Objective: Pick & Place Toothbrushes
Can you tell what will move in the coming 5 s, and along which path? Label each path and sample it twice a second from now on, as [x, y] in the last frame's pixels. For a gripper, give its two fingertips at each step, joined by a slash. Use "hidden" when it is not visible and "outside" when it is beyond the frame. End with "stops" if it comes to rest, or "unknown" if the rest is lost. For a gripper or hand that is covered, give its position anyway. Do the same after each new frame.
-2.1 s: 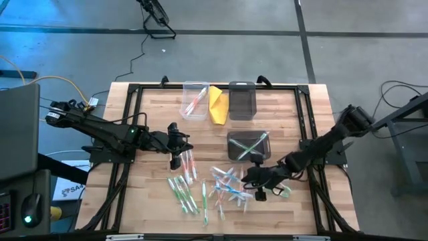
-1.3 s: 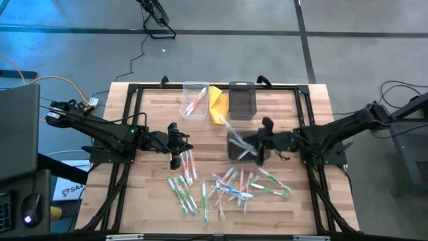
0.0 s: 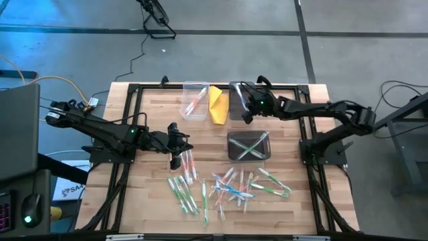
robot's right gripper: [245, 105]/[245, 105] [247, 103]/[247, 103] [247, 103]/[251, 100] [241, 109]/[243, 107] [239, 132]/[239, 129] [242, 152]/[242, 151] [246, 169]/[246, 169] [242, 183]/[242, 183] [242, 188]/[242, 184] [246, 195]/[245, 187] [245, 196]/[245, 190]

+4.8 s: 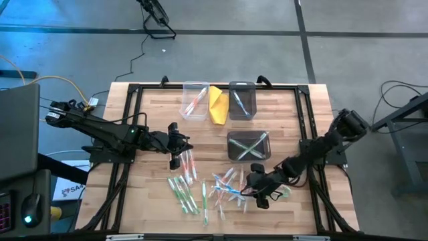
blue wrapped toothbrush: [233, 191] [233, 190] [233, 191] [232, 184] [235, 153] [239, 113] [242, 93] [242, 93] [242, 93] [242, 95] [243, 98]
robot's right gripper: [246, 196]/[245, 189] [246, 196]/[245, 190] [245, 193]/[245, 193] [243, 192]/[243, 191] [245, 161]/[245, 160] [247, 121]/[247, 121] [246, 104]/[247, 104] [247, 103]/[248, 103] [248, 104]/[248, 104] [246, 104]/[251, 101] [244, 114]/[246, 111]

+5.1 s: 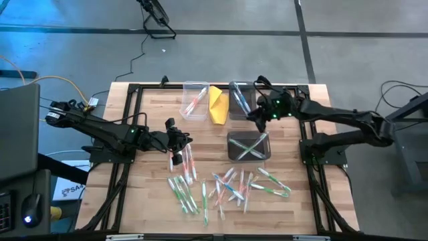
green wrapped toothbrush: [274, 179] [274, 179] [274, 179] [274, 179] [274, 179] [274, 179] [274, 179] [274, 179] [275, 181] [270, 179] [262, 171]
robot's right gripper: [246, 118]/[248, 115] [256, 136]/[257, 134] [264, 156]/[265, 154] [272, 162]/[273, 160] [276, 166]/[278, 164] [273, 177]/[275, 171] [272, 179]/[275, 173] [272, 179]/[274, 174] [273, 178]/[273, 177] [273, 180]/[273, 180] [261, 173]/[261, 173]

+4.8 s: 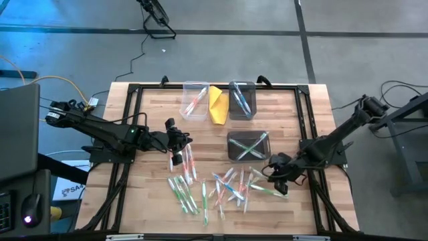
green wrapped toothbrush: [266, 177] [255, 161] [253, 146] [248, 144] [249, 146] [248, 148] stops
robot's right gripper: [268, 181]/[268, 180] [255, 161]/[256, 161] [250, 143]/[250, 143] [246, 142]/[246, 142] [250, 144]/[250, 144] [249, 148]/[250, 143] [249, 147]/[250, 143] [253, 157]/[253, 156] [259, 167]/[259, 167] [263, 178]/[263, 178] [271, 183]/[271, 183]

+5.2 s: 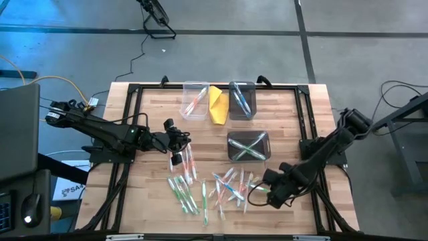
green wrapped toothbrush: [269, 191] [269, 191] [269, 191] [269, 191] [269, 189] [270, 188] [270, 187] [271, 187] [269, 185] [263, 179] [250, 158]
orange wrapped toothbrush: [247, 193] [247, 193] [247, 193] [247, 193] [247, 193] [247, 193] [249, 191] [254, 186] stops
robot's right gripper: [273, 187]/[273, 187] [272, 189]/[272, 188] [269, 193]/[271, 184] [269, 191]/[271, 182] [268, 192]/[269, 183] [268, 190]/[270, 182] [270, 187]/[270, 184] [271, 191]/[271, 190] [270, 190]/[270, 190] [259, 178]/[259, 178] [249, 159]/[249, 159]

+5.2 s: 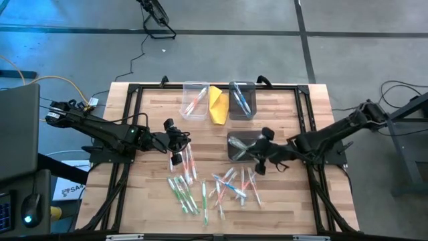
green wrapped toothbrush: [245, 149] [250, 139] [251, 141] [253, 141] [249, 147] stops
robot's right gripper: [246, 150]/[246, 149] [248, 138]/[248, 137] [251, 142]/[251, 141] [253, 142]/[253, 141] [249, 143]/[251, 138] [246, 151]/[246, 148] [245, 156]/[245, 156] [252, 159]/[252, 159] [256, 176]/[256, 176] [252, 180]/[255, 177] [252, 183]/[256, 179]

